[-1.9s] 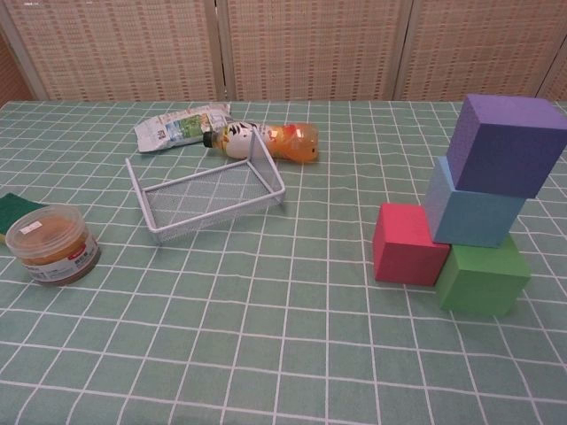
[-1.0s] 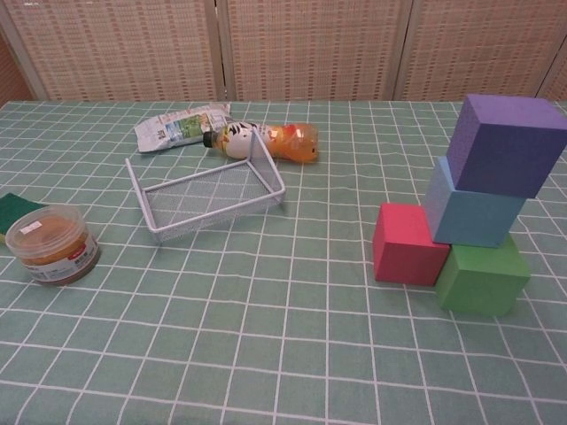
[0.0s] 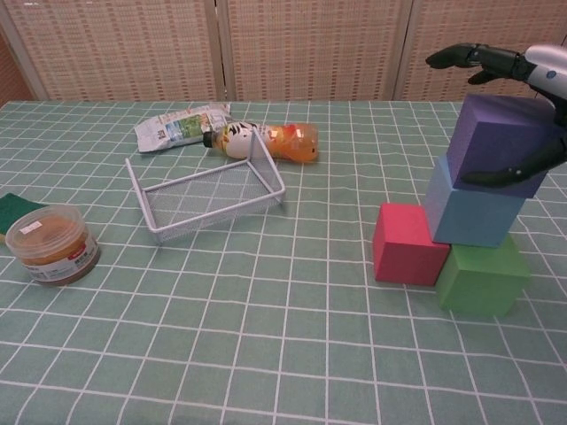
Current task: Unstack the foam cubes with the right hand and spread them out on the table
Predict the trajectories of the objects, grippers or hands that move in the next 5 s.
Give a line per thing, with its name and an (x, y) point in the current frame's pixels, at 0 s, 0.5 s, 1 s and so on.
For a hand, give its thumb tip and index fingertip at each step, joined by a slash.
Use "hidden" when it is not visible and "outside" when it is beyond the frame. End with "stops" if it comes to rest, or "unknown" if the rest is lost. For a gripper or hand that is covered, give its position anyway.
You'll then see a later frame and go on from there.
purple foam cube: (506, 145) (537, 112) hidden (532, 174) (512, 171) (507, 170) stops
blue foam cube: (473, 202) (482, 206) (482, 206) (482, 206) (482, 206) (482, 206) (514, 162) (528, 102) (475, 129) (423, 155) (397, 163)
green foam cube: (481, 271) (485, 279) stops
right robot hand: (462, 178)/(426, 61) (485, 132)/(497, 94) outside (565, 199)/(545, 97) (542, 230)/(495, 114) (473, 229)/(432, 147) (476, 178)/(475, 134) (489, 113)/(502, 80) (443, 135)/(448, 106) (436, 146)/(427, 60) (502, 219)/(456, 126)

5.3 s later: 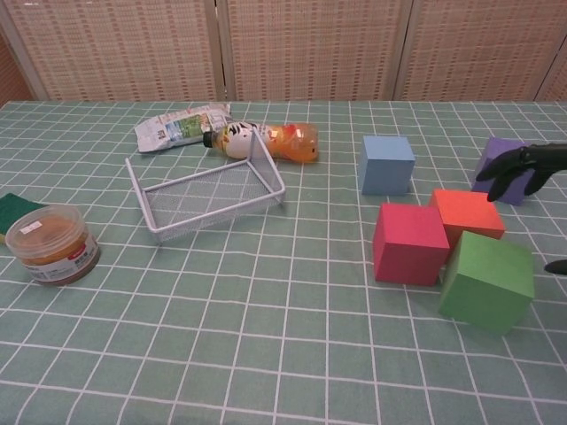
green foam cube: (487, 282) (487, 282) (487, 282) (487, 282) (489, 283) (487, 282) (483, 282) (479, 286) (515, 275) (564, 258) hidden
right robot hand: (545, 268)/(477, 179) (553, 301)/(481, 207) (540, 312)/(471, 209) (537, 309)/(474, 194) (539, 310)/(484, 192) (536, 316)/(484, 200) (522, 323)/(473, 207) (504, 334)/(457, 214) (527, 322)/(496, 212) (565, 302)/(554, 207) outside

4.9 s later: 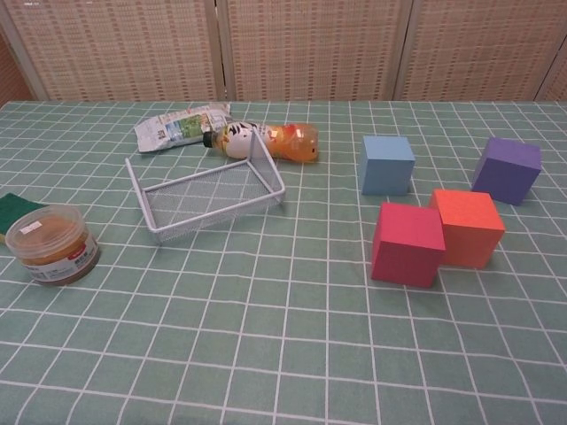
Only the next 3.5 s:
orange foam cube: (464, 228) (464, 228) (464, 228) (464, 226) (483, 211) (531, 227) (558, 290) (564, 312)
right robot hand: outside (565, 243)/(522, 139) (493, 258)/(449, 155) (469, 257)/(433, 174) (480, 247)/(453, 176) (536, 269)/(498, 186) (565, 327)/(515, 225) outside

